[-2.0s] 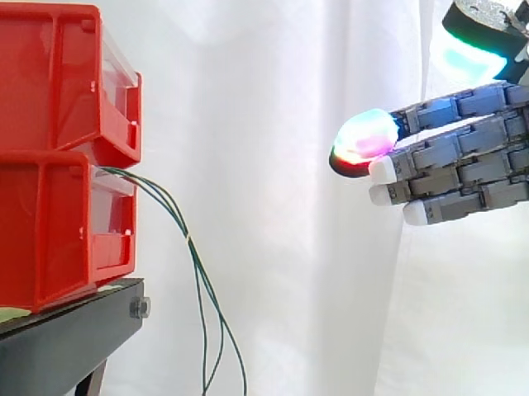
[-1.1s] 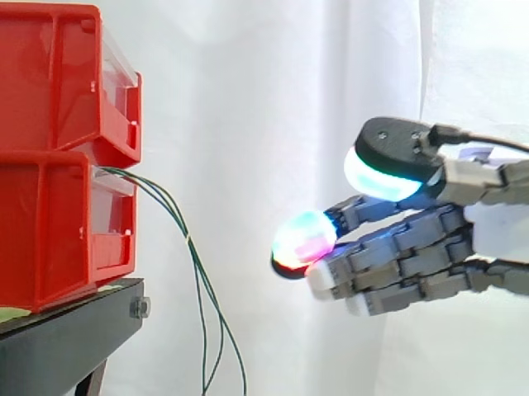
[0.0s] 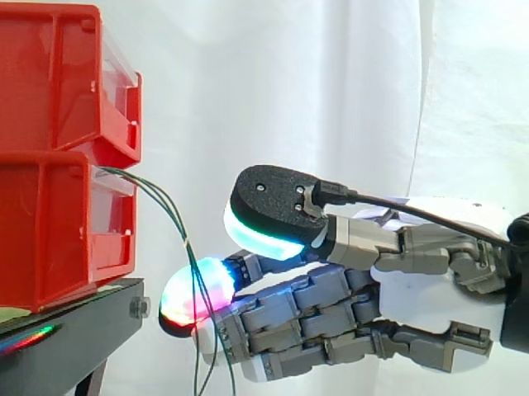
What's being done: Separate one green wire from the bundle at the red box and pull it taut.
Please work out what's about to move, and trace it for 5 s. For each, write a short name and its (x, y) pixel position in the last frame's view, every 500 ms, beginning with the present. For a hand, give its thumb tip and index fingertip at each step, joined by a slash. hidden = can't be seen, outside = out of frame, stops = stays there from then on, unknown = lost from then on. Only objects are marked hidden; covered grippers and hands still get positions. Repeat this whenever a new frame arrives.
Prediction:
green wire: (192, 260) (193, 253) (191, 253) (184, 254) (199, 261) (207, 264) (255, 235) (297, 202) (301, 203) (298, 188) (293, 185)
green wire: (193, 259) (194, 254) (193, 254) (186, 254) (201, 260) (209, 262) (245, 243) (293, 194) (295, 196) (296, 183) (291, 180)
green wire with yellow tag: (191, 260) (191, 257) (191, 257) (172, 258) (194, 263) (206, 265) (242, 241) (289, 196) (293, 197) (293, 185) (289, 185)
five-fingered robot hand: (232, 229)/(169, 298) (220, 202)/(154, 285) (215, 213)/(157, 277) (194, 240)/(130, 302) (180, 263)/(105, 330) (186, 257)/(94, 338) (266, 194)/(191, 275) (248, 116)/(184, 181) (239, 155)/(193, 178) (236, 134)/(193, 161) (235, 133)/(194, 159)

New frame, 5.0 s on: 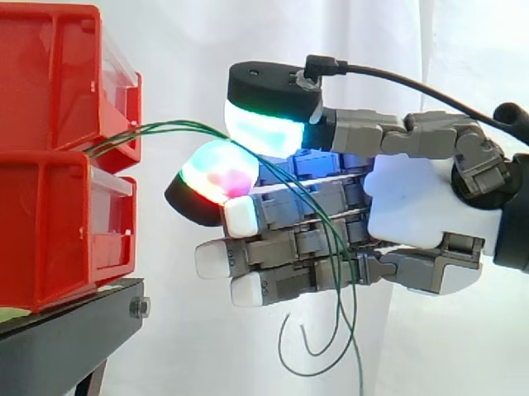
green wire: (293, 185) (300, 187) (292, 191) (288, 188) (287, 189) (298, 189) (328, 154) (342, 146) (339, 156) (345, 152) (353, 135)
green wire: (291, 180) (294, 183) (282, 196) (287, 183) (291, 180) (298, 185) (331, 148) (339, 145) (334, 153) (338, 146) (352, 134)
green wire with yellow tag: (289, 185) (292, 186) (283, 198) (276, 202) (277, 205) (287, 206) (325, 170) (340, 163) (336, 167) (323, 174) (287, 201)
five-fingered robot hand: (235, 133)/(194, 159) (237, 134)/(198, 162) (240, 144)/(203, 162) (247, 133)/(210, 159) (244, 137)/(214, 157) (252, 148)/(222, 154) (271, 102)/(251, 123) (285, 93)/(268, 117) (289, 106)/(271, 124) (291, 94)/(269, 115) (287, 80)/(268, 108)

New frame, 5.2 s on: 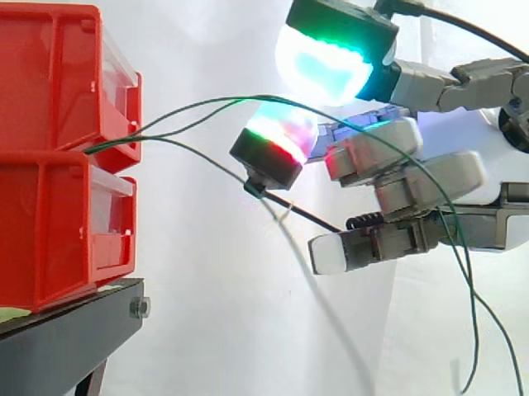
green wire: (356, 129) (348, 122) (343, 115) (348, 112) (353, 129) (352, 141) (355, 133) (357, 122) (357, 117) (355, 119) (354, 122)
green wire: (358, 130) (343, 138) (336, 141) (336, 138) (324, 155) (315, 169) (318, 166) (323, 162) (326, 156) (328, 155) (330, 153)
green wire with yellow tag: (272, 212) (270, 211) (252, 217) (255, 216) (246, 224) stops
five-fingered robot hand: (286, 74)/(268, 106) (288, 73)/(269, 109) (290, 71)/(271, 110) (289, 68)/(269, 105) (285, 87)/(268, 128) (281, 97)/(268, 148) (278, 96)/(268, 142) (277, 99)/(270, 132) (273, 92)/(271, 126) (273, 96)/(272, 126) (272, 99)/(273, 125)

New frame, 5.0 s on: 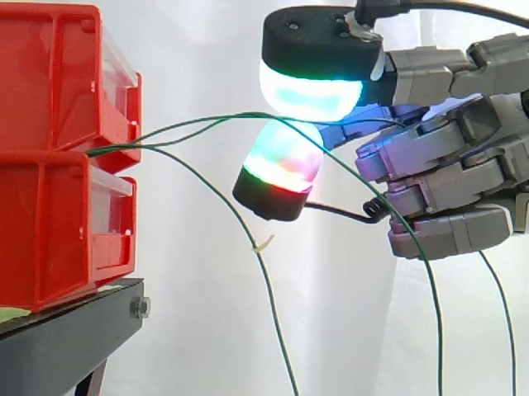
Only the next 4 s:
green wire: (354, 122) (354, 124) (354, 131) (357, 96) (346, 143) (316, 190) (314, 172) stops
green wire: (330, 153) (330, 151) (333, 148) (356, 96) (342, 141) (316, 193) (317, 182) (303, 184) (291, 186)
green wire with yellow tag: (244, 225) (246, 225) (250, 222) (276, 186) (281, 196) (279, 200) (271, 200) (259, 207) (250, 213)
five-fingered robot hand: (272, 99)/(273, 125) (274, 101)/(274, 124) (279, 102)/(280, 123) (313, 65)/(302, 85) (362, 127)/(355, 144) (400, 181)/(399, 196) (405, 154)/(399, 173) (404, 160)/(393, 180) (403, 165)/(388, 186)

